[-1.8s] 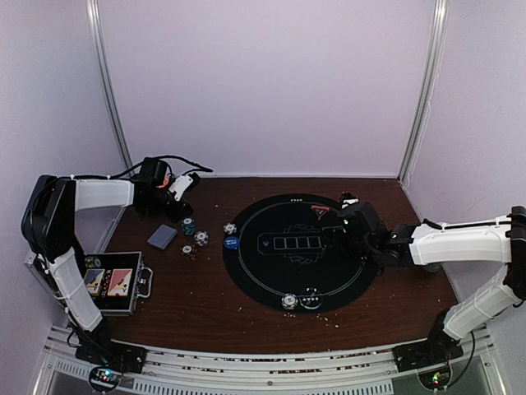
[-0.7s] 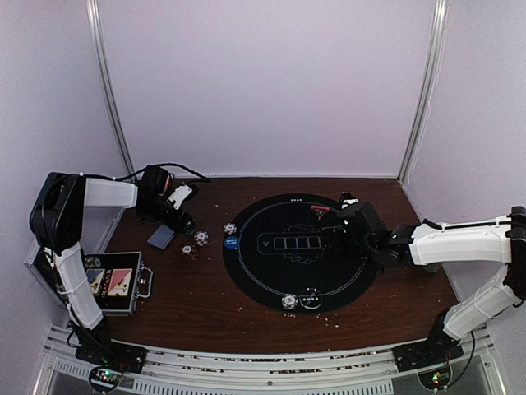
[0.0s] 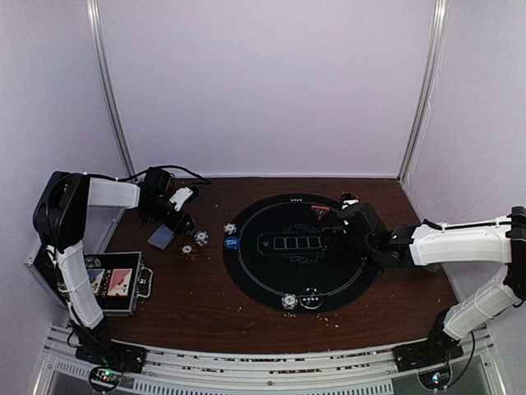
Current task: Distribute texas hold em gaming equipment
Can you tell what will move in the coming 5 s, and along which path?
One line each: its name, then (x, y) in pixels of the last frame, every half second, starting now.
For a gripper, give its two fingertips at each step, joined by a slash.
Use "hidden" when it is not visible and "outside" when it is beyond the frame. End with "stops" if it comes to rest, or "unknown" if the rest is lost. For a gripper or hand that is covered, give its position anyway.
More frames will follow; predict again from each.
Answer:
green poker chip stack: (188, 222) (201, 211) (215, 201) (227, 198) (240, 213) (243, 218) stops
robot's left gripper: (184, 220)/(192, 227) (184, 220)/(191, 226) (186, 205)/(193, 211) (229, 195)/(235, 202) (241, 208)/(247, 215) (241, 214)/(247, 221) (238, 217)/(245, 224) (235, 213)/(248, 226) (225, 173)/(244, 191) (177, 201)/(196, 216) (178, 212)/(196, 226)

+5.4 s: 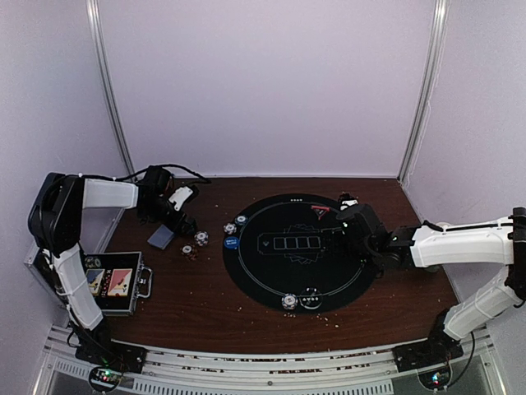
green poker chip stack: (188, 225) (188, 225) (188, 225) (188, 225) (188, 225) (193, 220) (244, 214) (321, 242) (357, 265) (365, 269) (367, 267)
robot's left gripper: (179, 217)/(196, 231) (181, 214)/(196, 225) (182, 216)/(194, 225) (183, 220)/(194, 228) (185, 222)/(192, 227) (185, 213)/(192, 218) (235, 211)/(240, 220) (322, 239)/(325, 250) (364, 267)/(365, 279) (363, 267)/(365, 279) (366, 263)/(369, 275)
robot's right gripper: (320, 237)/(352, 232) (320, 237)/(352, 233) (320, 237)/(352, 233) (320, 237)/(352, 233) (320, 237)/(352, 233) (320, 237)/(352, 232) (343, 218)/(376, 220) (375, 198)/(406, 209) (390, 190)/(417, 205) stops

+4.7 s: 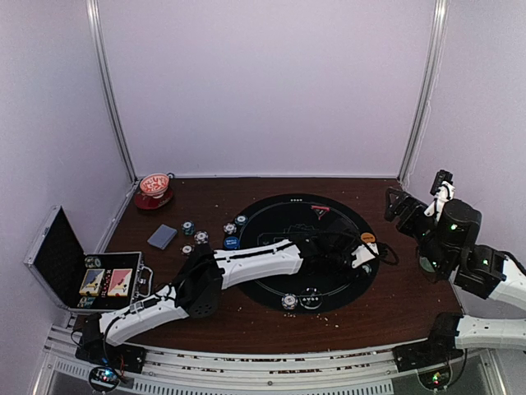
robot's left gripper: (365, 266)/(367, 277) (367, 261)/(370, 274) (365, 253)/(372, 275) (357, 255)/(364, 285) (312, 218)/(320, 255) (224, 210)/(237, 239) (190, 208)/(205, 236) (190, 209)/(206, 237) (189, 207)/(205, 235) (185, 203)/(202, 231) (183, 199)/(201, 228)
robot's right gripper: (388, 191)/(414, 205) (388, 191)/(414, 204) (389, 190)/(414, 204) (385, 193)/(412, 205) (362, 205)/(393, 212) (347, 248)/(372, 246) (357, 263)/(380, 263) (358, 272)/(377, 270) (359, 268)/(373, 267) (362, 265)/(375, 266) (364, 264)/(376, 264)

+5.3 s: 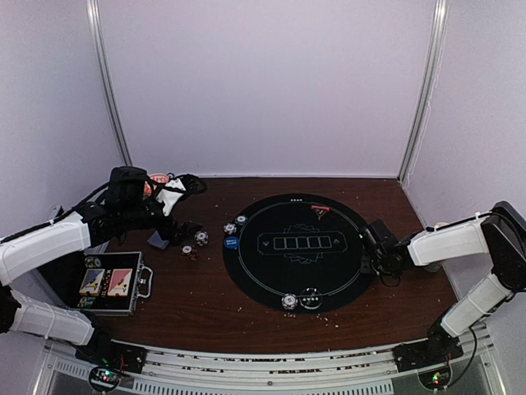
robot's right gripper: (366, 262)/(377, 263) (364, 261)/(381, 262) (368, 259)/(381, 260) (368, 265)/(375, 266) (366, 267)/(375, 268) (369, 260)/(388, 262) (385, 259)/(402, 263) (383, 262)/(400, 265) (381, 260)/(398, 264) (380, 261)/(396, 264) (381, 265)/(397, 268)

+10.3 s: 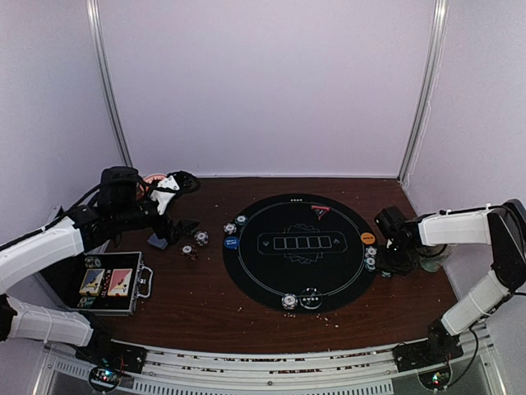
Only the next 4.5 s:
robot's right gripper: (380, 268)/(392, 270) (383, 268)/(392, 270) (383, 270)/(396, 273) (384, 269)/(402, 272) (386, 272)/(403, 275) (382, 272)/(397, 275) (385, 272)/(397, 276) (386, 271)/(396, 274) (383, 269)/(393, 272) (374, 263)/(384, 267)

